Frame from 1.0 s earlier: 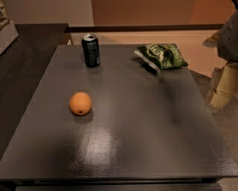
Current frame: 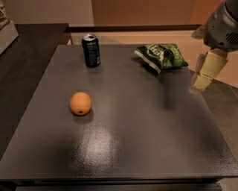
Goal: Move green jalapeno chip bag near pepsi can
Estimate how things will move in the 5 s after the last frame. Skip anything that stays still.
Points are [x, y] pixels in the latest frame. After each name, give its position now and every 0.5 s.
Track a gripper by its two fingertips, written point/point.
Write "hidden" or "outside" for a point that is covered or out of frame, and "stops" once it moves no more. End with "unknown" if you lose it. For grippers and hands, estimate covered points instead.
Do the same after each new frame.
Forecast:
green jalapeno chip bag: [161, 57] [161, 57] [161, 57] [161, 57] [161, 57] [161, 57] [161, 57] [157, 58] [154, 58] [145, 61] [132, 63]
robot gripper: [193, 92]/[192, 36] [181, 81]/[185, 32] [173, 73]/[183, 31] [171, 71]/[185, 34] [170, 69]/[186, 37] [170, 70]/[184, 41] [171, 71]/[181, 46] [170, 66]/[176, 51] [170, 60]/[171, 56] [161, 60]/[162, 55] [148, 60]/[149, 55]

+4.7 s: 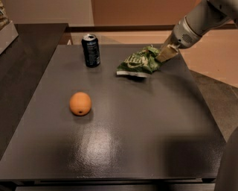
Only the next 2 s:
green jalapeno chip bag: [141, 62] [128, 64] [121, 64] [118, 64] [115, 64]
robot gripper: [157, 60]/[158, 56] [144, 60]/[145, 55] [137, 60]/[138, 55] [133, 59]/[134, 54] [129, 58]/[131, 53]

